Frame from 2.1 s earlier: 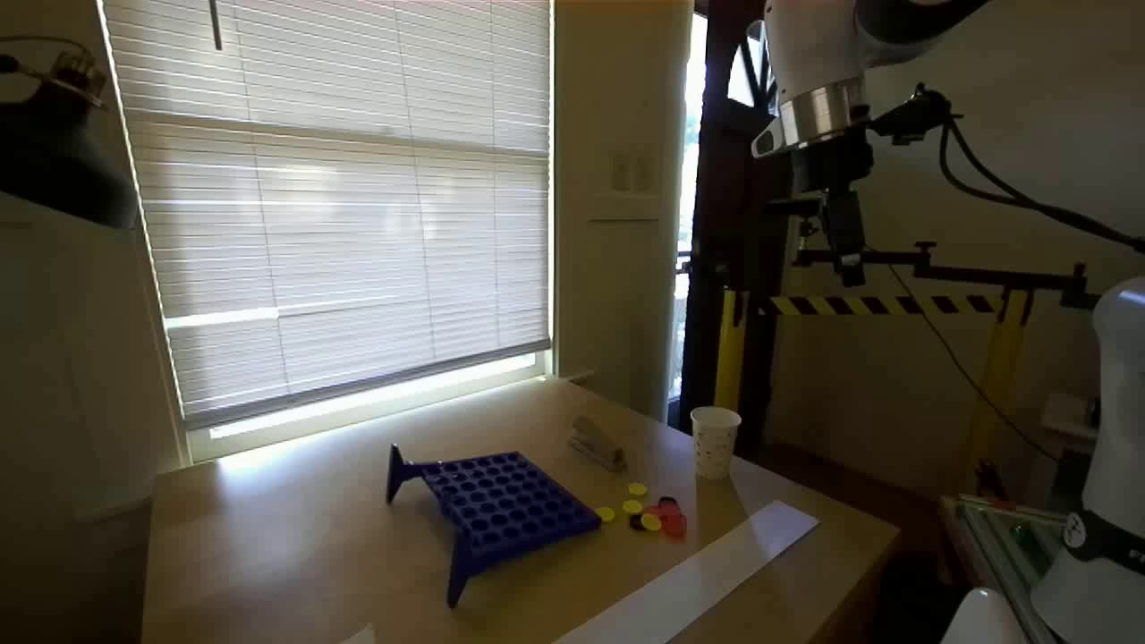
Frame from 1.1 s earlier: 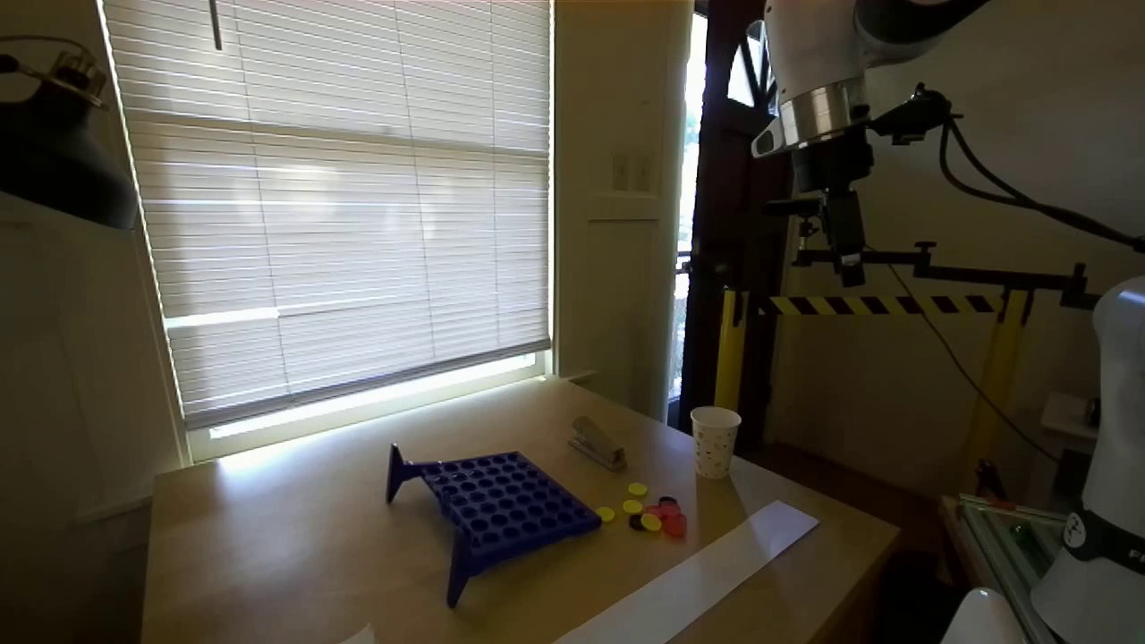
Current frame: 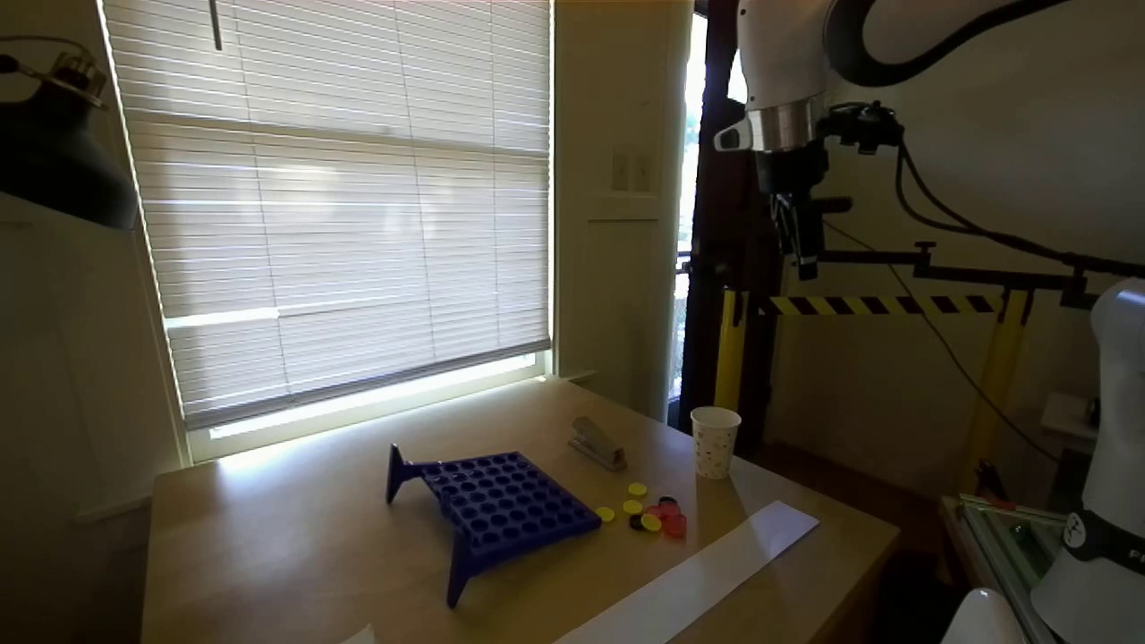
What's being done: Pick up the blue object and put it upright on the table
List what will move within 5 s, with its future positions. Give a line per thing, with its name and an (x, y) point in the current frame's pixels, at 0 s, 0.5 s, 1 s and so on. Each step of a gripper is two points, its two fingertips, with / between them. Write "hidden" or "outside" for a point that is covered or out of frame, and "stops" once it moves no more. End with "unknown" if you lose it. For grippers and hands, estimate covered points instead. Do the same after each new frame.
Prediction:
gripper: (790, 252)/(805, 276) (759, 246)/(775, 274) (759, 246)/(775, 273) (704, 242)/(713, 272) (676, 288)/(675, 311) (674, 300)/(672, 321) (656, 312)/(658, 335) (624, 360)/(635, 389) (616, 394)/(629, 426) (614, 396)/(626, 428) (596, 444)/(609, 482)

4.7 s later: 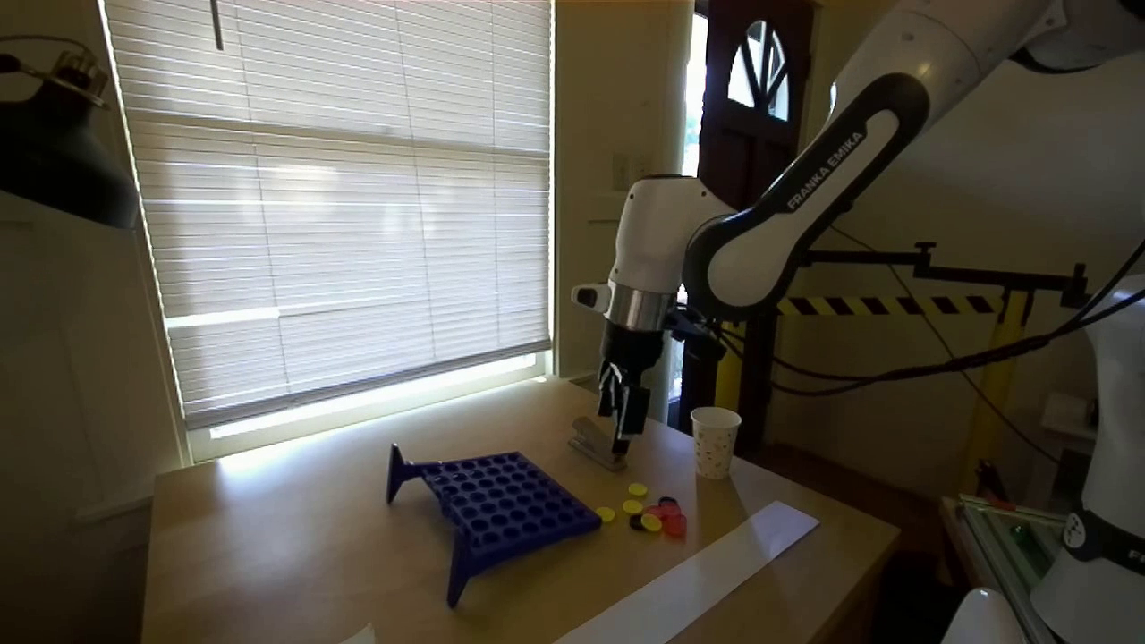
blue Connect Four grid: (496, 506) (496, 506) (496, 506) (496, 506) (496, 506) (496, 506) (496, 506) (494, 506) (483, 505) (468, 499) (464, 493)
gripper: (605, 415)/(617, 449) (592, 461)/(609, 500) (578, 480)/(598, 525) (558, 486)/(577, 534) (560, 473)/(580, 521) (557, 481)/(578, 531) (541, 479)/(564, 529) (529, 492)/(552, 543) (513, 492)/(536, 543) (505, 501)/(520, 537) (503, 496)/(513, 521)

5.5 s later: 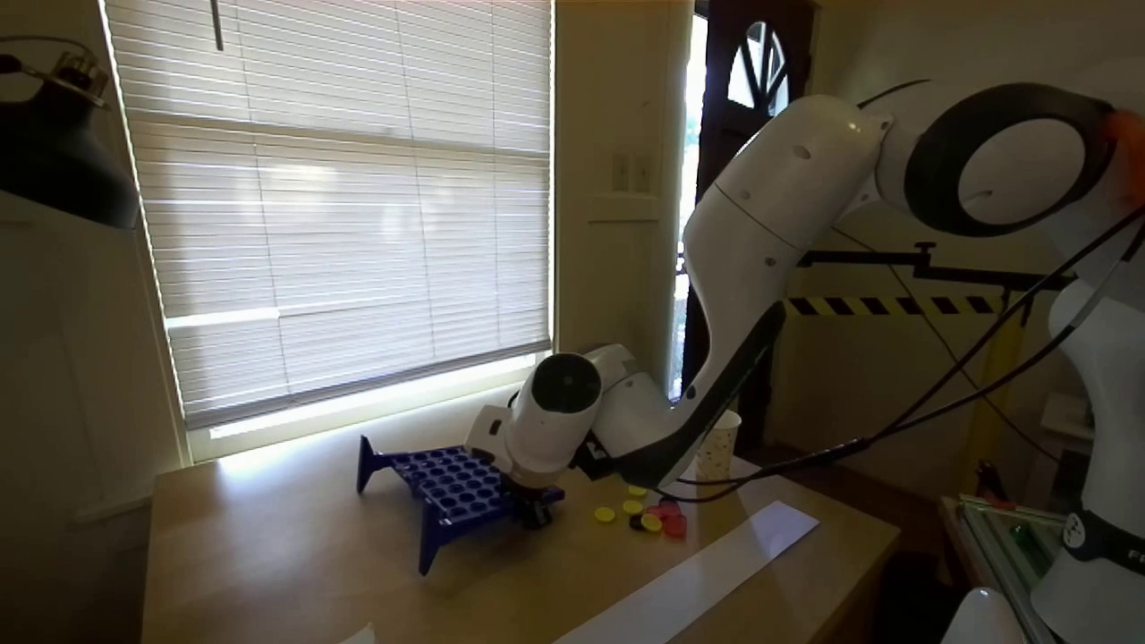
blue Connect Four grid: (462, 488) (463, 490) (460, 495) (460, 495) (460, 495) (460, 495) (459, 495) (451, 488) (445, 480) (442, 471) (444, 462)
gripper: (505, 492)/(517, 516) (509, 490)/(522, 514) (510, 500)/(523, 525) (506, 494)/(524, 530) (490, 493)/(515, 546) (482, 495)/(511, 544) (477, 494)/(506, 543) (461, 471)/(489, 521) (462, 468)/(485, 517) (464, 459)/(483, 505) (477, 470)/(484, 491)

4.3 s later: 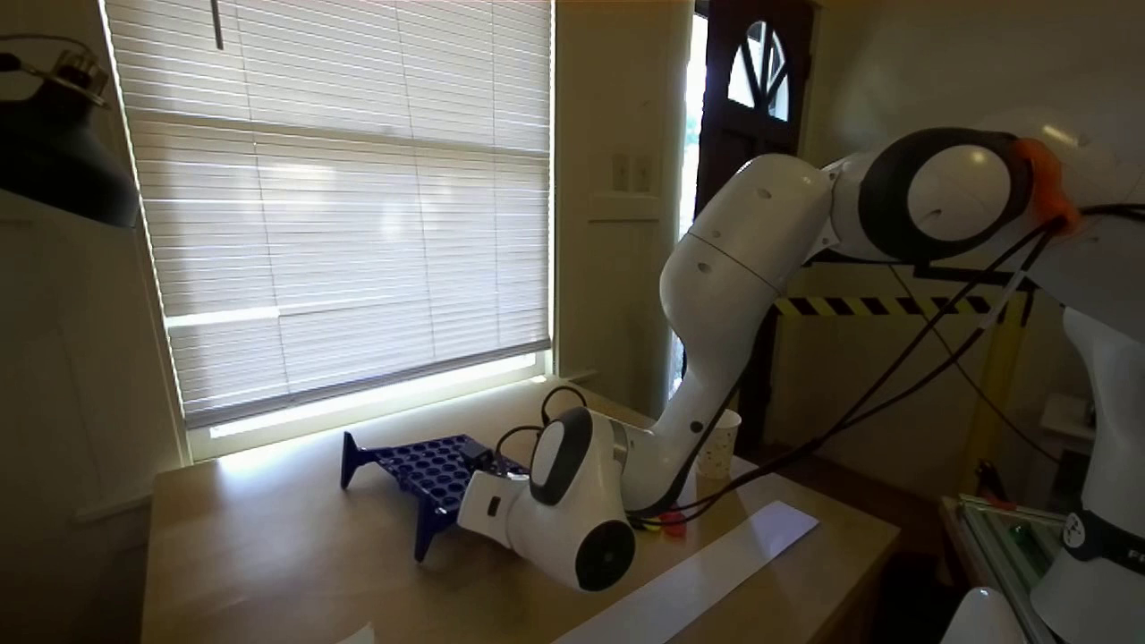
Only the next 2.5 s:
blue Connect Four grid: (442, 476) (443, 466) (444, 457) (447, 445) (456, 427) (460, 415)
gripper: (463, 460)/(483, 508) (472, 466)/(484, 499) (479, 471)/(484, 484) (482, 452)/(488, 465) (488, 434)/(498, 443) (486, 433)/(498, 438)

